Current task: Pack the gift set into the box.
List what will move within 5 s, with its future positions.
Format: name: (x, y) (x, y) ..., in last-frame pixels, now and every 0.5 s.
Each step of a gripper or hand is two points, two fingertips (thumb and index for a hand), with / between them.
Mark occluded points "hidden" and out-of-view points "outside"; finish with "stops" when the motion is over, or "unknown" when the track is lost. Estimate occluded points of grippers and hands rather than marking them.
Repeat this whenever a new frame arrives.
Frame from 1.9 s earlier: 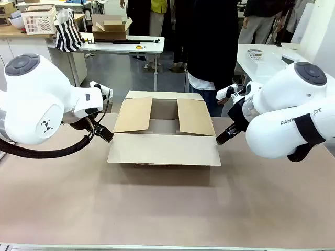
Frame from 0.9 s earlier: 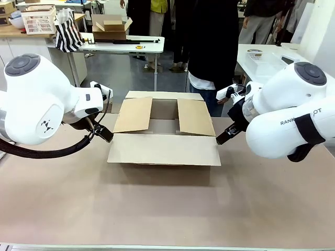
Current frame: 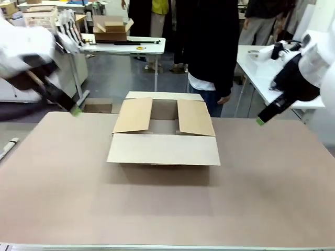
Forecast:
white digital clock: hidden hidden hidden hidden (289, 61) (290, 61) (291, 56) (277, 54) (260, 57) (257, 59) (255, 60)
hand on the left: (218, 100)/(217, 103) (217, 100)/(216, 103) (218, 100)/(217, 103) (218, 100)/(217, 103) (216, 100)/(215, 103) (210, 100)/(209, 103) (209, 99)/(208, 102) (212, 99)/(211, 102) stops
hand on the right: outside outside outside outside outside outside (287, 57)/(295, 51) (273, 54)/(282, 49) (257, 55)/(266, 54) (256, 55)/(263, 56) (256, 54)/(263, 57)
robot's left gripper: (75, 115)/(56, 100) (81, 116)/(65, 104) (66, 103)/(65, 118) (58, 76)/(63, 104) (71, 80)/(67, 104) (159, 99)/(129, 102) (168, 111)/(141, 109) (170, 110)/(141, 109) (165, 118)/(139, 114) (159, 118)/(137, 110) (151, 120)/(131, 110)
robot's right gripper: (279, 108)/(259, 122) (270, 119)/(251, 124) (282, 106)/(280, 84) (283, 96)/(288, 66) (286, 98)/(290, 68) stops

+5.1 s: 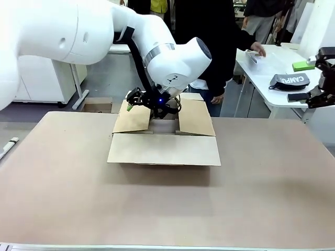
gray CAMPUS pencil pouch: (290, 82) (290, 82) (290, 82) (293, 76) (307, 49) (280, 55) (264, 61) (265, 63) hidden hidden (265, 63)
hand on the left: (213, 99)/(211, 102) (237, 95)/(244, 97) (273, 87)/(282, 86) (278, 82)/(283, 82) (301, 53)/(298, 56) (287, 57)/(288, 60) (277, 60)/(281, 61) (275, 60)/(278, 61) outside outside (263, 61)/(267, 63)
robot's left gripper: (149, 120)/(129, 109) (146, 114)/(126, 103) (139, 101)/(119, 88) (129, 94)/(107, 83) (116, 97)/(91, 92) (108, 97)/(82, 100) (107, 95)/(83, 103) stops
robot's right gripper: (287, 98)/(291, 68) (287, 98)/(291, 68) (287, 98)/(291, 68) (287, 98)/(291, 68) (287, 98)/(291, 68) (287, 98)/(291, 68) (287, 98)/(291, 68) (284, 99)/(287, 70) (205, 120)/(186, 107) (200, 121)/(180, 112) (197, 109)/(174, 106)

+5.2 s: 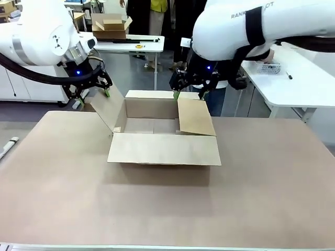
robot's right gripper: (199, 100)/(176, 99) (191, 111)/(169, 114) (200, 112)/(179, 119) (206, 94)/(185, 102) (222, 81)/(199, 90) (220, 85)/(197, 94) (251, 88)/(227, 91) (241, 101)/(219, 95) (239, 105)/(218, 99) stops

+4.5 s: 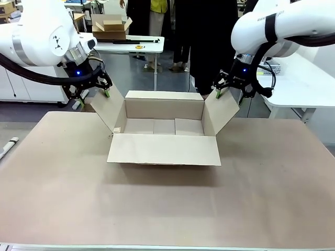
white plastic basket: (263, 62) (263, 62) (263, 62) hidden hidden hidden (174, 68) (164, 82) (165, 110) (165, 121) (164, 125)
gray CAMPUS pencil pouch: (265, 63) (265, 63) (265, 63) hidden hidden hidden (177, 66) (167, 80) (167, 111) (167, 124) (166, 129)
white digital clock: hidden hidden hidden hidden hidden hidden (176, 59) (166, 70) (165, 100) (165, 112) (164, 117)
yellow and black highlighter: (264, 73) (264, 73) (264, 73) hidden hidden hidden hidden (138, 87) (139, 111) (138, 123) (138, 128)
hand on the left: outside outside (270, 70)/(274, 72) outside outside outside (147, 61)/(140, 64) (132, 73)/(126, 74) (130, 102)/(123, 108) (131, 114)/(123, 121) (131, 118)/(122, 126)
hand on the right: outside outside outside outside outside outside (204, 61)/(209, 66) (198, 75)/(203, 79) (199, 102)/(206, 108) (198, 113)/(205, 121) (196, 116)/(205, 125)

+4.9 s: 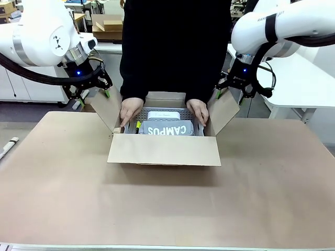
hand on the left: (131, 118)/(122, 126) outside outside outside outside outside outside outside (128, 103)/(119, 109) (124, 110)/(115, 123) (123, 117)/(114, 138)
hand on the right: (196, 116)/(205, 125) outside outside outside outside (214, 114)/(217, 117) (212, 112)/(215, 115) (207, 109)/(209, 112) (201, 106)/(204, 109) (192, 103)/(194, 109) (183, 101)/(185, 108)
robot's left gripper: (108, 96)/(84, 103) (108, 96)/(84, 103) (108, 96)/(84, 103) (108, 96)/(84, 103) (113, 88)/(90, 97) (92, 40)/(83, 66) (106, 46)/(91, 68) stops
robot's right gripper: (239, 105)/(217, 98) (239, 105)/(217, 98) (239, 105)/(217, 98) (239, 105)/(217, 98) (233, 96)/(213, 86) (252, 59)/(243, 31) (242, 61)/(229, 36) stops

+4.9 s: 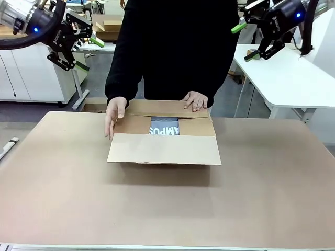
brown cardboard box: (164, 130) (164, 130) (164, 130) (171, 130) (176, 131) (172, 137) (167, 155) stops
hand on the left: (120, 117)/(111, 138) (135, 117)/(124, 137) (150, 118)/(137, 135) (154, 109)/(139, 121) (158, 102)/(143, 108) (158, 104)/(146, 107) (155, 117)/(142, 120) stops
hand on the right: (183, 101)/(185, 108) (183, 101)/(185, 108) (183, 101)/(185, 108) (191, 107)/(193, 113) (195, 110)/(197, 115) (181, 104)/(190, 109) (179, 116)/(190, 123) (180, 117)/(192, 123) (181, 117)/(193, 123) stops
robot's left gripper: (104, 46)/(89, 68) (104, 46)/(89, 68) (104, 46)/(89, 68) (104, 46)/(89, 68) (104, 46)/(89, 68) (104, 46)/(89, 68) (104, 46)/(89, 68) (104, 46)/(89, 68) (104, 46)/(89, 68) (116, 27)/(107, 43) (92, 33)/(99, 40)
robot's right gripper: (243, 61)/(231, 36) (243, 61)/(231, 36) (243, 61)/(231, 36) (243, 61)/(231, 36) (243, 61)/(231, 36) (243, 61)/(231, 36) (243, 61)/(231, 36) (243, 61)/(231, 36) (243, 61)/(231, 36) (231, 60)/(228, 40) (248, 65)/(264, 59)

